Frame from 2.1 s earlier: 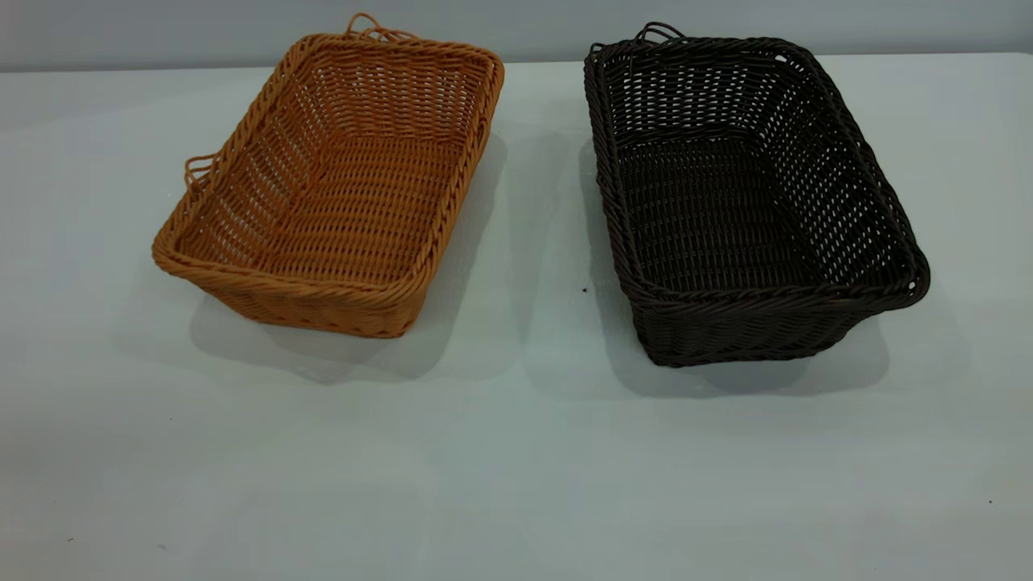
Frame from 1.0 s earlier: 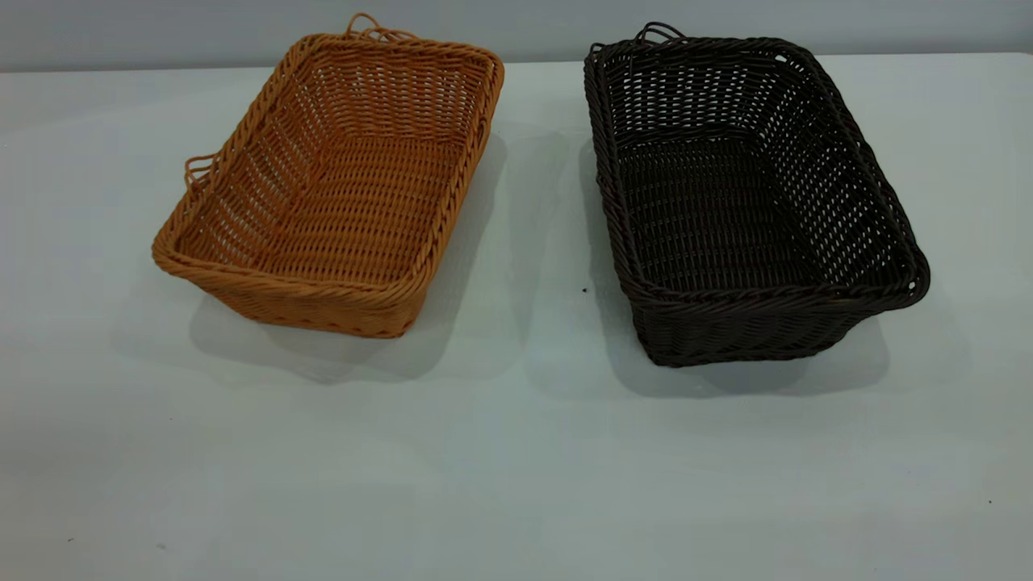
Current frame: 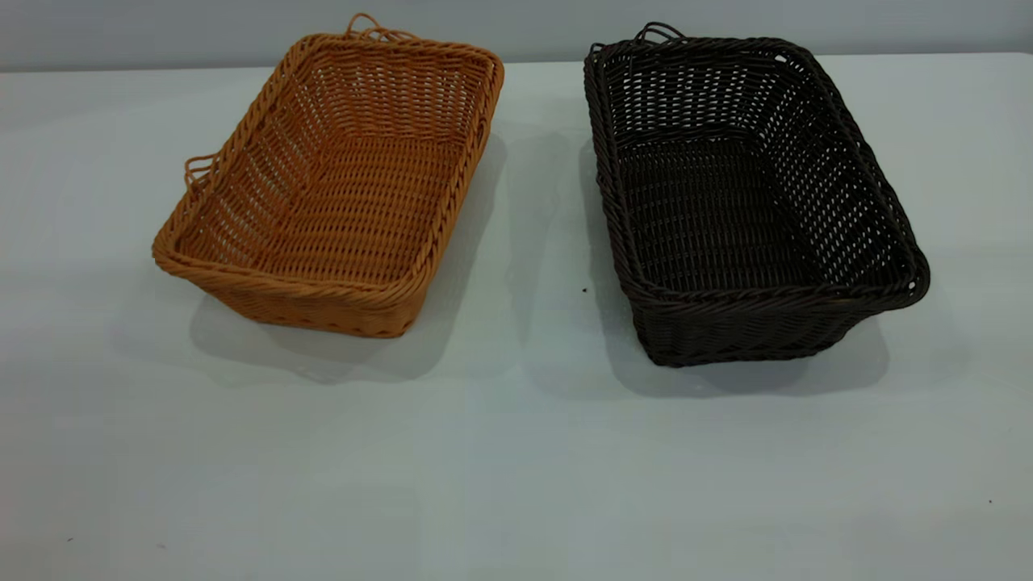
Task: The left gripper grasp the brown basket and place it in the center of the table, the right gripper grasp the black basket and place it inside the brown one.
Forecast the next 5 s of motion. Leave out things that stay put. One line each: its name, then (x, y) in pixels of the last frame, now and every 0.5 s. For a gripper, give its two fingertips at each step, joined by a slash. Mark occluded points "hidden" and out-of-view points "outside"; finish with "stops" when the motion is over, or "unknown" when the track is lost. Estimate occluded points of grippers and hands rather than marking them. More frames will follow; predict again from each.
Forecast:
brown wicker basket: (336, 187) (336, 187) (336, 187) (336, 187) (336, 187) (336, 187) (336, 187) (357, 199) (407, 224) (464, 253) (497, 264)
robot's left gripper: outside outside outside outside outside (68, 82)/(142, 80) (218, 190)/(276, 195) (242, 219)/(255, 220) (272, 194)/(278, 198) (435, 174)/(435, 182) (468, 181)/(468, 190)
robot's right gripper: outside (1024, 161)/outside (647, 206)/(718, 264) (634, 263)/(676, 338) (706, 286)/(740, 349) (711, 321)/(744, 383) (708, 321)/(740, 382) (715, 336)/(729, 362) (743, 121)/(755, 151) outside outside

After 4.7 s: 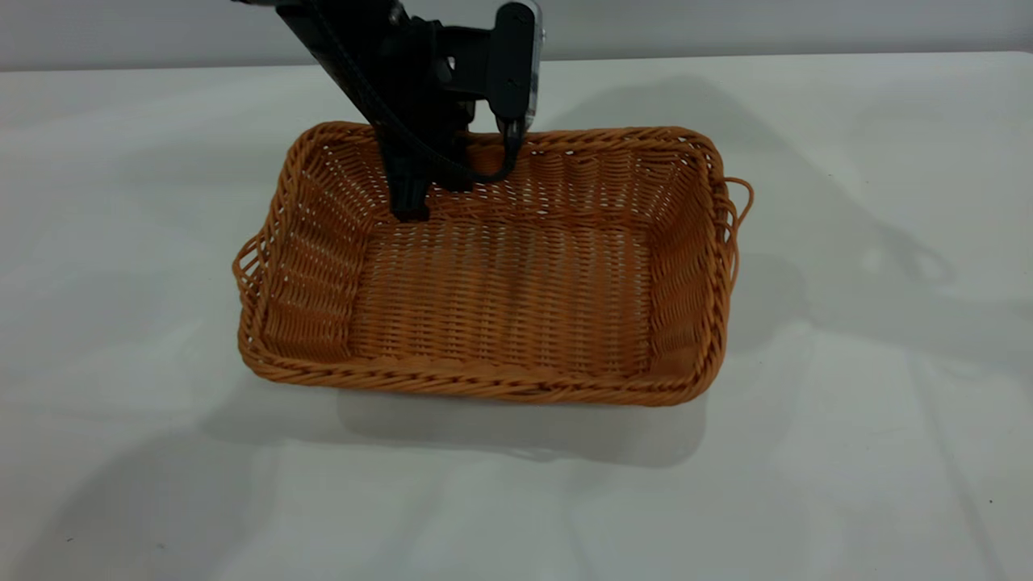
brown wicker basket: (489, 265) (501, 264) (510, 263) stops
black wicker basket: hidden hidden hidden hidden hidden (501, 144) (508, 191) (515, 207) stops
robot's left gripper: (466, 177)/(465, 186) (467, 183)/(467, 192) (474, 142)/(478, 184) outside outside outside outside outside outside outside outside
robot's right gripper: outside outside outside outside (725, 106)/(749, 118) (684, 207)/(707, 206) (689, 238)/(712, 237) (688, 236)/(713, 235) (687, 234)/(745, 232) (786, 24)/(853, 18) outside

